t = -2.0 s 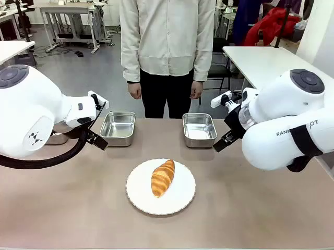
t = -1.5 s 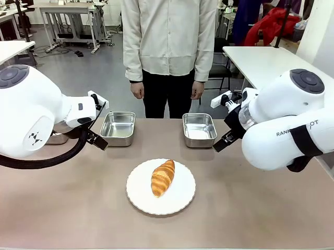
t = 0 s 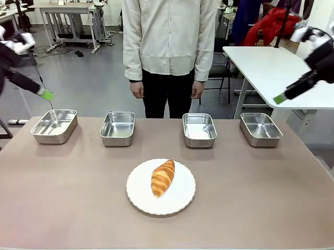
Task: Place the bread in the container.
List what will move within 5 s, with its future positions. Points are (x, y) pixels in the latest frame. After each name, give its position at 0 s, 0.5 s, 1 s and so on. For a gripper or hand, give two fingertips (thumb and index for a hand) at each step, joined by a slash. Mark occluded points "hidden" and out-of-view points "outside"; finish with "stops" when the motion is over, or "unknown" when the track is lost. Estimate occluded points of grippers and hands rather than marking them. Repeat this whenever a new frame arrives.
robot's left gripper: (44, 99)/(36, 94) (17, 100)/(13, 96) (13, 96)/(10, 92) outside outside stops
robot's right gripper: (287, 91)/(274, 100) (299, 95)/(290, 103) (303, 91)/(293, 100) (324, 70)/(321, 76) stops

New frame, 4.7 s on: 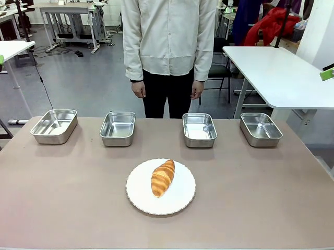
hand on the left: (144, 96)/(141, 98) (144, 96)/(141, 98) (144, 96)/(142, 98) (145, 96)/(142, 98) (145, 96)/(142, 98) (145, 96)/(143, 98) (148, 95)/(146, 97) (154, 94)/(152, 96) (153, 96)/(151, 97) (144, 96)/(142, 98) (136, 96)/(134, 98)
hand on the right: (192, 97)/(194, 99) (192, 97)/(194, 99) (192, 97)/(194, 99) (193, 97)/(195, 99) (194, 100)/(198, 103) (196, 102)/(201, 107) (197, 105)/(201, 111) (196, 105)/(198, 113) (195, 104)/(198, 113) stops
robot's right gripper: (323, 72)/(321, 76) (323, 72)/(321, 76) (323, 72)/(321, 76) (323, 72)/(321, 76) (323, 72)/(321, 76) (323, 72)/(321, 76) (323, 72)/(321, 76) (323, 72)/(321, 76) (323, 72)/(321, 76) (323, 71)/(320, 75) (293, 43)/(282, 44)

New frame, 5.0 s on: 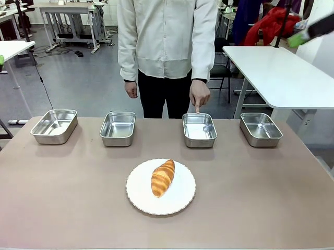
golden croissant: (163, 178) (163, 178) (163, 178) (163, 178) (163, 178) (163, 178) (163, 178) (162, 179) (162, 179) (162, 179) (165, 165)
robot's right gripper: (293, 43)/(282, 44) (237, 96)/(210, 95) (206, 152)/(174, 149) (201, 159)/(169, 154) (199, 160)/(168, 155) (180, 178)/(152, 170) (174, 185)/(147, 177) (173, 185)/(149, 178) (167, 185)/(155, 181) (166, 184)/(156, 180) (166, 180)/(156, 176)

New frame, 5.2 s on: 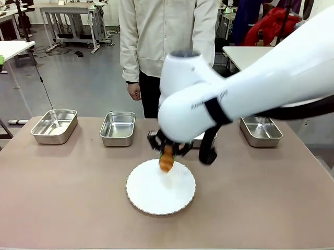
golden croissant: (167, 156) (183, 131) (194, 117) (198, 118) (197, 131) stops
hand on the left: (139, 99)/(137, 101) (139, 99)/(137, 101) (139, 99)/(137, 101) (139, 99)/(137, 101) (139, 99)/(137, 101) (139, 99)/(137, 101) (139, 99)/(137, 100) (139, 98)/(137, 100) (143, 98)/(140, 100) (146, 98)/(143, 99) (148, 97)/(145, 99)
hand on the right: outside outside outside (193, 104)/(198, 113) (193, 104)/(198, 113) (193, 104)/(198, 113) (193, 103)/(195, 110) (193, 103)/(193, 107) (195, 101)/(196, 104) (198, 98)/(198, 102) (199, 96)/(200, 100)
robot's right gripper: (170, 163)/(160, 160) (192, 118)/(183, 116) (195, 121)/(187, 120) (207, 119)/(186, 117) (207, 119)/(187, 116) (207, 118)/(186, 116) (207, 119)/(186, 116) (207, 110)/(186, 107) (231, 114)/(206, 113) (240, 130)/(215, 129) (240, 130)/(215, 129)

